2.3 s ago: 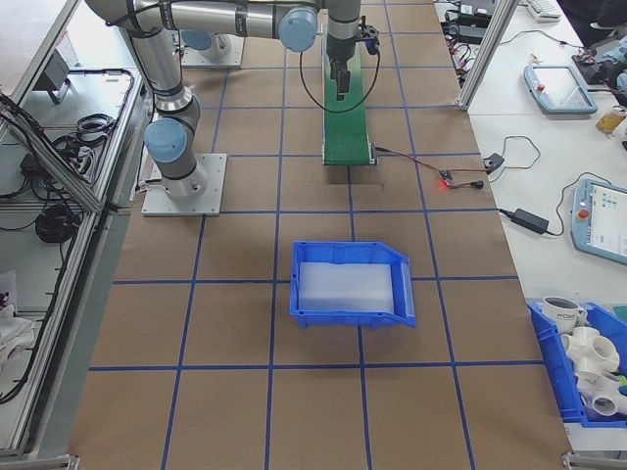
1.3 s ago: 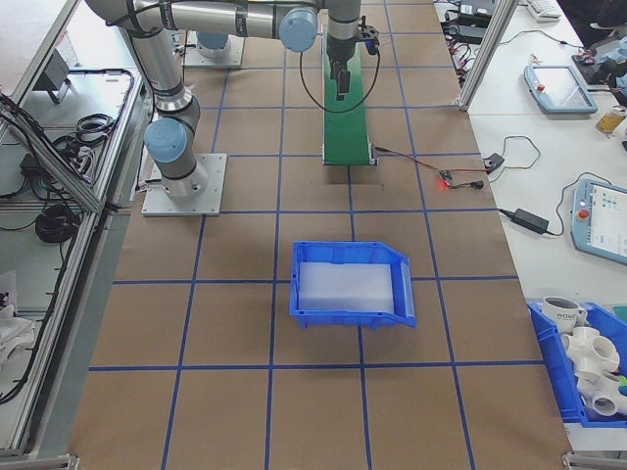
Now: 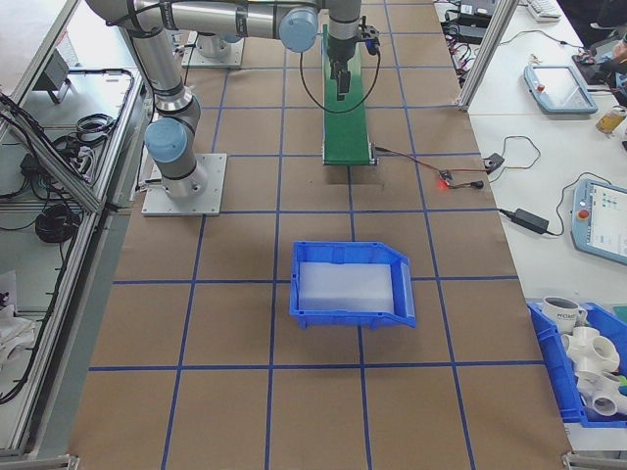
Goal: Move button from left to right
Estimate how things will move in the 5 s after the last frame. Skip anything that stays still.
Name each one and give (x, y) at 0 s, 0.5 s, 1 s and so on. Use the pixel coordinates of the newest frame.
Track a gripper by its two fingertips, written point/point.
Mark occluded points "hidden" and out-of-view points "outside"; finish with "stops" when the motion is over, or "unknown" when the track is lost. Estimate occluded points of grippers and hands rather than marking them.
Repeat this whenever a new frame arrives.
robot's left gripper: outside outside outside outside outside outside outside outside (346, 0)/(346, 0) (353, 12)/(353, 12) (352, 20)/(352, 20)

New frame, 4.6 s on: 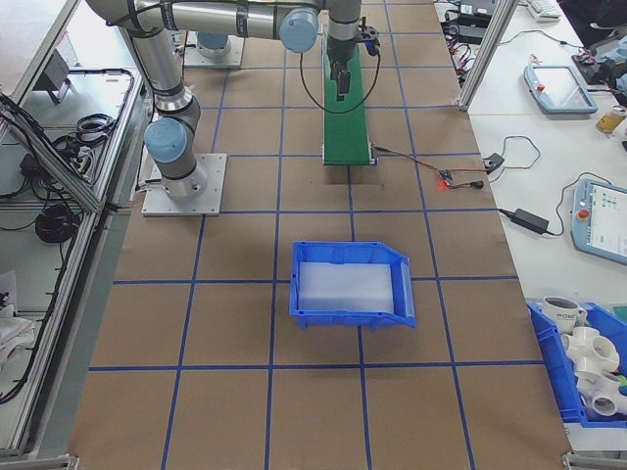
robot's left gripper: (353, 14)/(353, 14) (352, 21)/(352, 21) (353, 22)/(352, 26) (354, 16)/(352, 26) (352, 8)/(350, 20) outside/(340, 10) outside/(334, 13) stops
robot's right gripper: (335, 81)/(340, 101) (335, 82)/(340, 101) (335, 82)/(340, 101) (335, 82)/(340, 101) (335, 82)/(340, 102) (336, 83)/(341, 103) (343, 97)/(347, 117) (352, 111)/(350, 130) (354, 114)/(351, 133) (353, 107)/(350, 128) (359, 106)/(354, 126)

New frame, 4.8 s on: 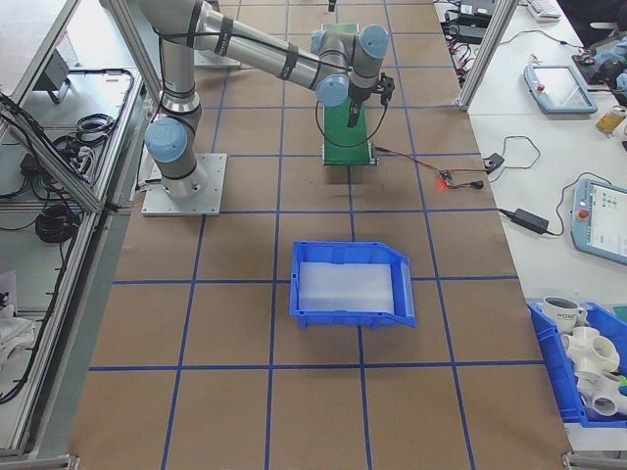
robot's right gripper: (355, 105)/(351, 126) (363, 105)/(355, 125) (364, 98)/(354, 117) (365, 92)/(355, 111) (366, 99)/(358, 115) (355, 124)/(355, 125) (360, 132)/(360, 132) (365, 148)/(365, 148) (355, 191)/(355, 191) (350, 256)/(351, 257) (344, 275)/(350, 287)

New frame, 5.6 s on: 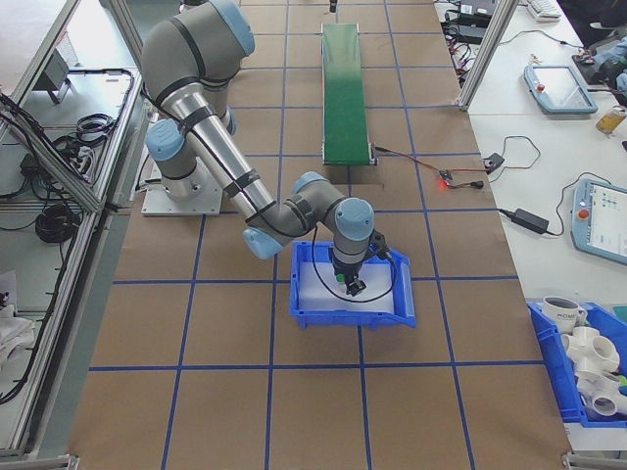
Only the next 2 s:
robot's right gripper: (338, 268)/(353, 294) (334, 253)/(351, 279) (336, 189)/(349, 215) (349, 121)/(356, 143) (345, 90)/(347, 110)

